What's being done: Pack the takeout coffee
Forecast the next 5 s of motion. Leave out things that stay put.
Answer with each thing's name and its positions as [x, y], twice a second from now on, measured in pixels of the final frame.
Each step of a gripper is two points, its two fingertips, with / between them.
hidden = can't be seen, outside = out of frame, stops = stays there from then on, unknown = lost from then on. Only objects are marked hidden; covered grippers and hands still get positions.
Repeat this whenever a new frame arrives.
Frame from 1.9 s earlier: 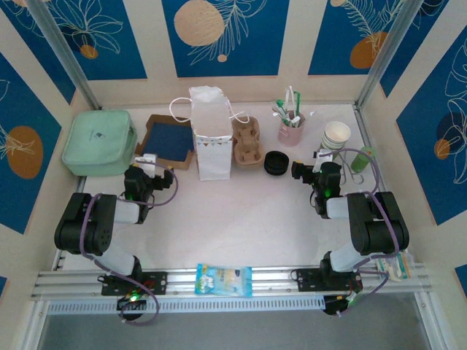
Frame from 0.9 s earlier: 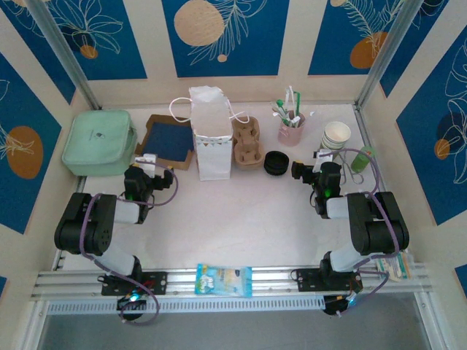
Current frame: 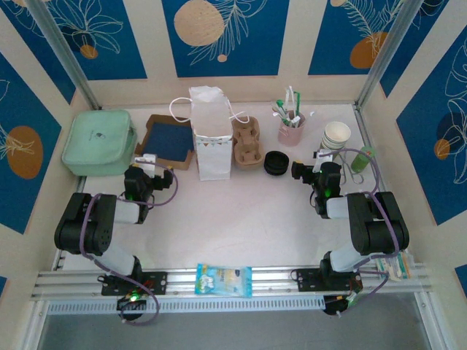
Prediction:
white paper bag: [212, 134] [212, 134] [212, 134] [212, 134] [212, 132] [212, 123] [211, 119] stops
robot's left gripper: [142, 165]/[167, 167] [136, 159]/[162, 160] [163, 155]/[188, 158] [204, 184]/[224, 187] [214, 176]/[233, 176] [214, 167]/[231, 165] [218, 163]/[235, 162] [217, 169]/[234, 171] [202, 174]/[221, 178] [192, 176]/[212, 180] [188, 179]/[209, 183]
robot's right gripper: [300, 162]/[324, 163] [294, 151]/[320, 150] [311, 142]/[335, 153] [319, 143]/[343, 158] [317, 142]/[341, 155] [318, 139]/[341, 153] [325, 139]/[346, 154] [337, 141]/[355, 157] [342, 137]/[356, 150] [342, 134]/[353, 144] [338, 135]/[349, 144]

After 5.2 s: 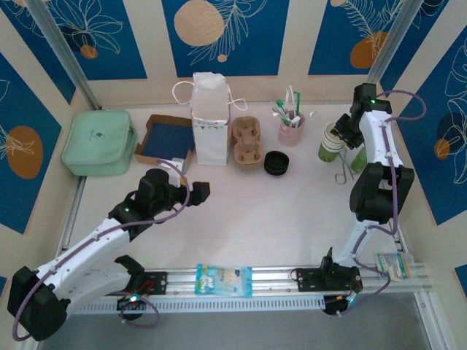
green paper cup: [335, 137] [334, 137] [331, 136] [331, 135] [332, 126] [325, 118] [305, 126] [269, 159] [251, 182] [240, 197] [239, 201]
robot's left gripper: [187, 179]/[208, 184] [184, 180]/[206, 184] [184, 180]/[205, 184] [183, 180]/[204, 184] [183, 179]/[204, 184] [183, 180]/[204, 184] [184, 179]/[206, 182] [184, 188]/[205, 188] [181, 195]/[201, 194] stops
robot's right gripper: [338, 137]/[347, 144] [340, 139]/[345, 143] [343, 141]/[343, 141] [344, 138]/[345, 139] [346, 132]/[346, 132] [343, 121]/[344, 121] [320, 125]/[320, 125] [283, 159]/[284, 159] [264, 177]/[264, 177] [253, 191]/[253, 191] [253, 193]/[253, 193]

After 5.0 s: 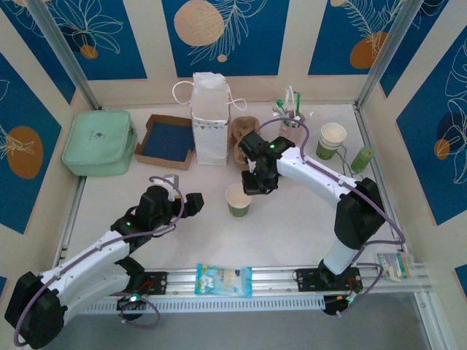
robot's right gripper: [253, 193]/[253, 193] [254, 193]/[254, 193] [252, 194]/[259, 193] [248, 183]/[274, 180] [262, 173]/[288, 165] [271, 160]/[290, 152] [270, 163]/[281, 156] [268, 167]/[278, 160] [268, 165]/[277, 159] [271, 165]/[276, 162] [277, 164]/[280, 162]

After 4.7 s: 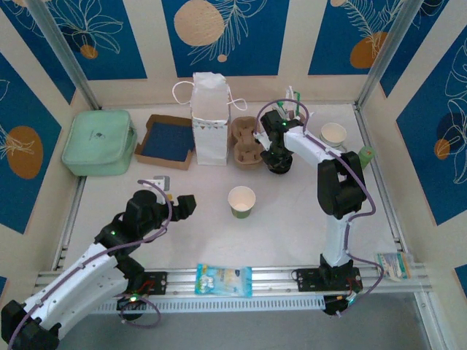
black cup lid: [280, 160] [285, 159] [289, 158] [288, 157] [265, 154] [242, 151] [232, 144] [234, 131] [236, 121] [235, 116] [234, 113]
robot's left gripper: [171, 196]/[192, 196] [171, 196]/[192, 196] [172, 196]/[192, 196] [172, 196]/[193, 196] [178, 194]/[197, 195] [192, 184]/[205, 186] [206, 161]/[210, 164] [212, 143]/[209, 147] [216, 134]/[210, 139] [223, 129]/[215, 134] [224, 127]/[216, 131]
robot's right gripper: [273, 164]/[277, 161] [278, 164]/[281, 162] [282, 162]/[284, 160] [285, 157]/[287, 156] [268, 152]/[270, 151] [243, 152]/[245, 151] [241, 145]/[241, 144] [241, 132]/[241, 131] [242, 122]/[242, 122] [244, 118]/[244, 118] [244, 114]/[244, 114]

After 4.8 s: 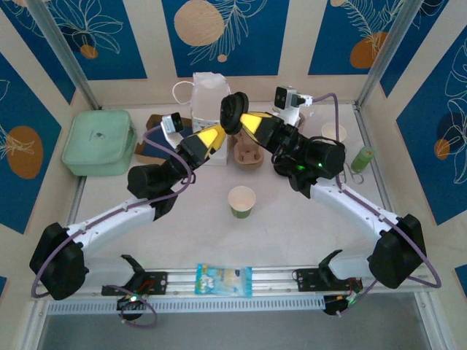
black cup lid: [234, 113] [234, 114] [234, 114] [235, 115] [238, 115] [236, 112] [228, 110] [225, 113] [229, 131] [233, 161] [235, 187]
robot's left gripper: [224, 126]/[216, 131] [225, 125]/[217, 129] [223, 124]/[217, 127] [223, 123]/[219, 125] [221, 122]/[218, 123] [219, 119]/[216, 120] [213, 119]/[210, 120] [212, 121]/[211, 121] [216, 130]/[215, 130] [223, 166]/[223, 166] [227, 185]/[227, 184]
robot's right gripper: [243, 115]/[243, 115] [243, 116]/[243, 116] [242, 117]/[242, 117] [247, 120]/[247, 120] [251, 120]/[251, 120] [250, 118]/[250, 118] [243, 118]/[243, 118] [244, 120]/[244, 120] [269, 139]/[265, 134] [285, 152]/[291, 149] [289, 153]/[296, 152]

